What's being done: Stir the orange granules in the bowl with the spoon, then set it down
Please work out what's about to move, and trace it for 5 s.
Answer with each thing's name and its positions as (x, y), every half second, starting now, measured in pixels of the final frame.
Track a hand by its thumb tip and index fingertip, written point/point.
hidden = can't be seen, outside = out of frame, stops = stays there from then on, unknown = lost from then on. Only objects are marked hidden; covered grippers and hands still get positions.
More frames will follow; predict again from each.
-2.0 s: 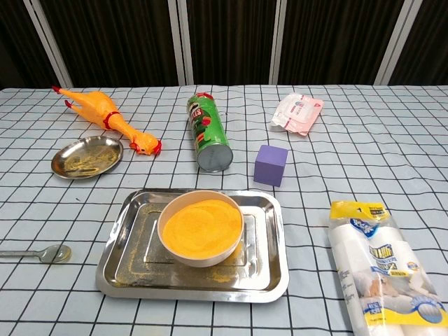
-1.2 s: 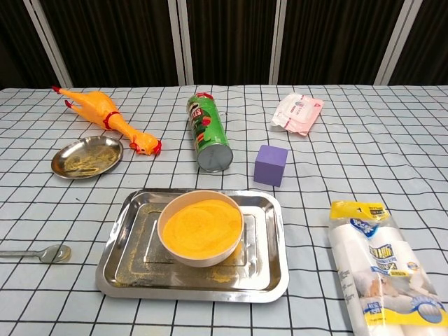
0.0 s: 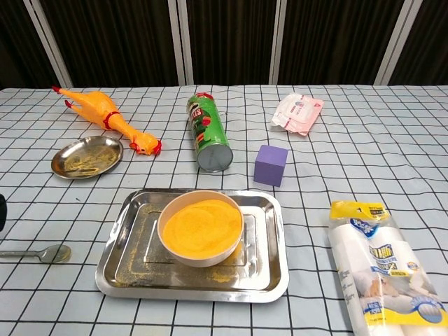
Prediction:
metal spoon: (32, 254) (32, 254) (32, 252) (32, 234) (66, 185) (137, 190) (165, 203) (176, 209) stops
five-fingered robot hand: (0, 251)/(0, 230) (7, 257)/(12, 240) (13, 257)/(19, 248) (17, 239)/(22, 229) (49, 188)/(54, 179) (118, 188)/(124, 182) (141, 202)/(161, 173) (126, 201)/(152, 154) (47, 187)/(74, 133) (39, 181)/(57, 141) (116, 197)/(137, 165)

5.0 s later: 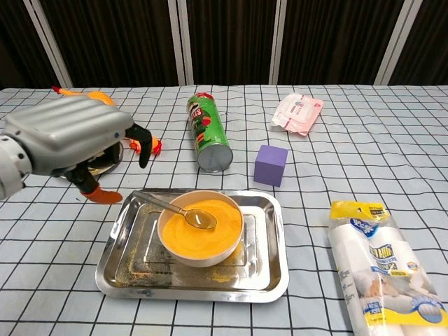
metal spoon: (176, 209) (176, 209) (176, 209) (176, 209) (176, 209) (176, 207) (177, 207) (178, 206) (177, 202) (176, 191) (153, 208)
five-fingered robot hand: (121, 198)/(143, 167) (155, 207)/(168, 186) (158, 208)/(167, 189) (158, 209)/(165, 192) (158, 207)/(163, 194) (157, 204)/(162, 191) (157, 205)/(162, 193) (159, 202)/(162, 194) (157, 195)/(160, 190) (156, 182)/(158, 178) (134, 197)/(137, 192)

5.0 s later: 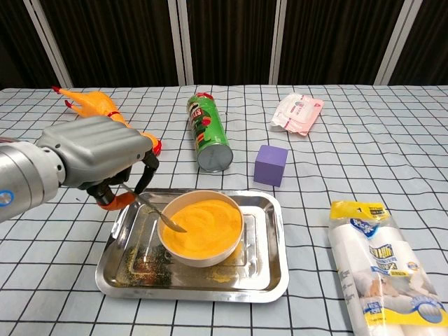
metal spoon: (153, 208) (165, 223) (174, 224) (173, 228) (170, 229) (173, 219) (174, 216) (154, 225) (156, 216) (160, 220) (165, 219)
five-fingered robot hand: (134, 197)/(137, 192) (143, 209)/(146, 206) (149, 214)/(153, 210) (145, 220)/(150, 216) (142, 221)/(147, 216) (146, 214)/(151, 209) (146, 211)/(150, 207) (128, 221)/(134, 217) (131, 211)/(139, 207) (134, 213)/(144, 208) (141, 211)/(151, 205)

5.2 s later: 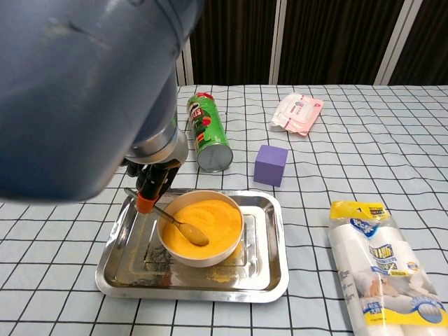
metal spoon: (167, 217) (171, 201) (175, 225) (175, 222) (175, 207) (170, 190) (172, 197) (175, 213) (169, 199) (168, 202) (170, 210)
five-fingered robot hand: (144, 209)/(154, 202) (147, 196)/(156, 189) (148, 219)/(158, 213) (150, 216)/(159, 209) (151, 203)/(160, 196) (146, 187)/(154, 181) (147, 195)/(156, 189) (149, 211)/(158, 205) (144, 196)/(152, 191) (144, 202)/(153, 196) (145, 211)/(154, 204)

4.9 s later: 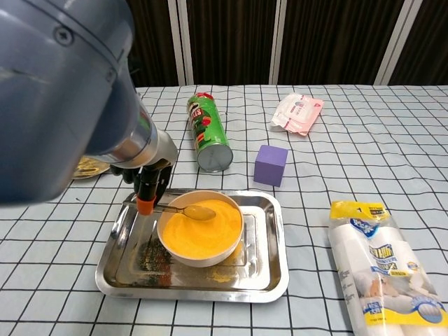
metal spoon: (170, 209) (167, 211) (154, 211) (149, 209) (146, 213) hidden (171, 216) (171, 205) (172, 193) (171, 196) (161, 185)
five-fingered robot hand: (146, 211)/(155, 204) (141, 210)/(150, 204) (128, 208)/(138, 202) (123, 204)/(134, 199) (123, 208)/(134, 200) (133, 213)/(143, 207) (144, 206)/(155, 200) (148, 195)/(158, 189) (151, 188)/(160, 182) (148, 192)/(158, 186) (137, 182)/(145, 178)

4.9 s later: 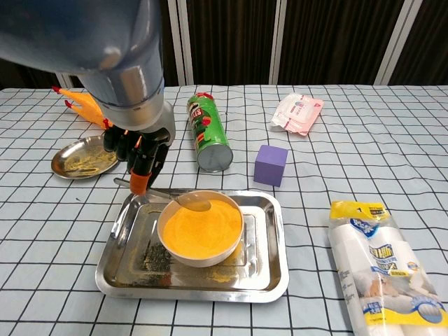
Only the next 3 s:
metal spoon: (162, 195) (155, 148) (89, 114) (61, 115) (70, 132) (74, 140) (69, 148)
five-fingered robot hand: (139, 191)/(148, 187) (130, 148)/(136, 144) (69, 119)/(72, 114) (41, 117)/(43, 112) (53, 131)/(55, 126) (59, 140)/(61, 134) (55, 152)/(53, 143)

